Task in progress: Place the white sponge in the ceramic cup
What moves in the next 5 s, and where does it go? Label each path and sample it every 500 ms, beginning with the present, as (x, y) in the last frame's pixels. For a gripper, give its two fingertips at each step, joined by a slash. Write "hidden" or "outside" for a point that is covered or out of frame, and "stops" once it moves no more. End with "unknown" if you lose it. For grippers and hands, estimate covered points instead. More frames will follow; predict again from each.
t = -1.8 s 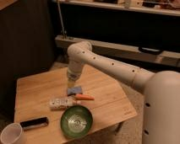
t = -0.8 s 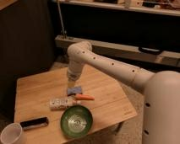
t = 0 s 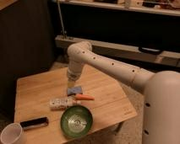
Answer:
plastic bottle with white label: (64, 103) (64, 103) (64, 103) (64, 103) (64, 103) (64, 103) (64, 103) (64, 103) (63, 103) (55, 101) (55, 101)
robot's right gripper: (70, 87)/(70, 89) (75, 80)/(74, 82) (76, 77)/(76, 79) (72, 79)/(73, 85) (69, 74)/(70, 91) (69, 78)/(71, 94) (68, 81)/(70, 97) (68, 84)/(70, 97) (69, 86)/(70, 94) (69, 83)/(71, 97) (70, 83)/(72, 97)

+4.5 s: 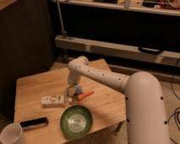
blue-gray sponge: (74, 90) (75, 91) (75, 91) (71, 86) (64, 80) (42, 89) (20, 99) (9, 107) (8, 107) (4, 115) (3, 125)
robot's right gripper: (69, 83)/(71, 97) (70, 83)/(72, 97) (70, 87)/(71, 95) (70, 86)/(70, 91) (61, 79)/(61, 84) (39, 86)/(39, 91) (14, 99)/(17, 105) (7, 106)/(11, 112) (7, 106)/(11, 111) (1, 113)/(5, 118) outside

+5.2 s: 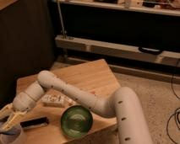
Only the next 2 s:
blue-gray sponge: (4, 129) (6, 130) (7, 131) stops
robot's right gripper: outside/(2, 133) (3, 129)/(7, 134) (1, 131)/(5, 136) outside/(6, 138) outside/(10, 140)

